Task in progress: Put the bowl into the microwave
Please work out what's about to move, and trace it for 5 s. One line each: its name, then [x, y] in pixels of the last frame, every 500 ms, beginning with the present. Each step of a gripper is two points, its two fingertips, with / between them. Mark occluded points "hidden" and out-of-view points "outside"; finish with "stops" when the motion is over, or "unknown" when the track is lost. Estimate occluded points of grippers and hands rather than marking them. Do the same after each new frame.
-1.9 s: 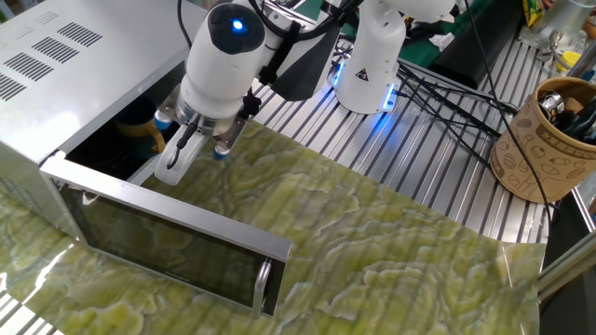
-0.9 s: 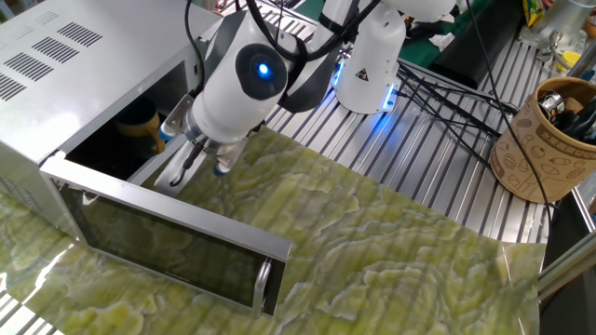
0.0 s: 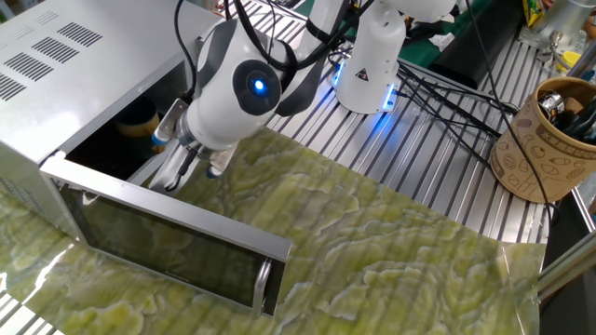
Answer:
gripper: [167, 165]/[167, 165] [171, 158]/[171, 158] [169, 156]/[169, 156] [169, 156]/[169, 156] [169, 156]/[169, 156] [168, 154]/[168, 154] [166, 149]/[166, 149] [167, 143]/[167, 143] [162, 141]/[162, 141] [163, 141]/[163, 141] [166, 146]/[166, 146]

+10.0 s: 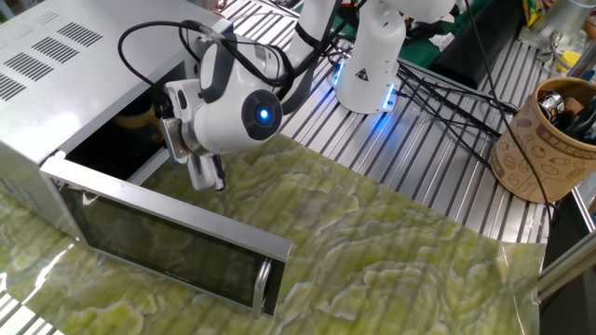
gripper: [166, 144]/[166, 144] [168, 144]/[168, 144] [169, 140]/[169, 140] [166, 137]/[166, 137] [166, 137]/[166, 137] [166, 137]/[166, 137] [181, 145]/[181, 145] [187, 149]/[187, 149] [188, 150]/[188, 150] [183, 151]/[183, 151] [177, 150]/[177, 150]

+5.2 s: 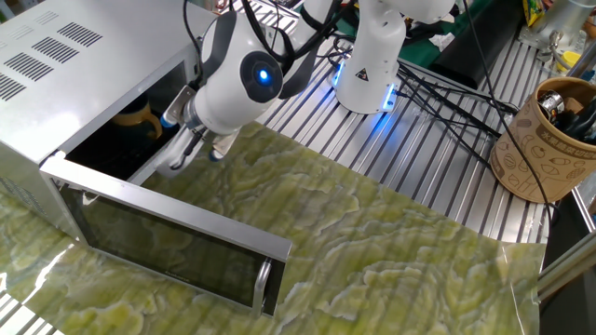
gripper: [172, 149]/[172, 149] [167, 147]/[167, 147] [168, 147]/[168, 147] [168, 147]/[168, 147] [166, 147]/[166, 147] [168, 148]/[168, 148] [163, 146]/[163, 146] [163, 146]/[163, 146] [154, 143]/[154, 143] stops

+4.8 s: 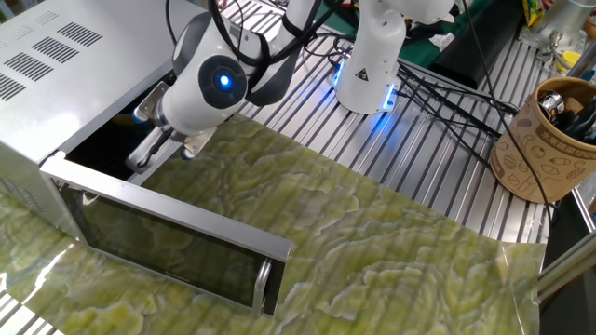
gripper: [153, 142]/[153, 142] [153, 140]/[153, 140] [156, 141]/[156, 141] [156, 141]/[156, 141] [159, 140]/[159, 140] [173, 141]/[173, 141] [167, 140]/[167, 140] [167, 138]/[167, 138] [168, 134]/[168, 134] [163, 133]/[163, 133] [163, 132]/[163, 132]

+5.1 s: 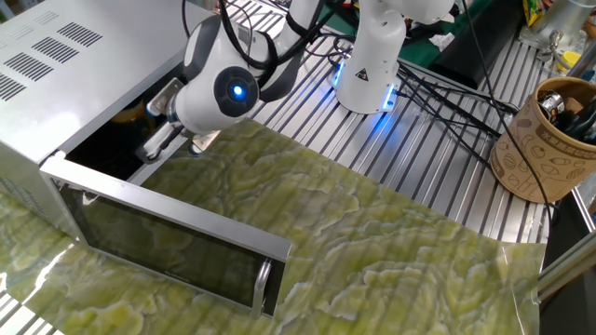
gripper: [161, 130]/[161, 130] [160, 129]/[160, 129] [172, 132]/[172, 132] [188, 134]/[188, 134] [193, 135]/[193, 135] [194, 136]/[194, 136] stops

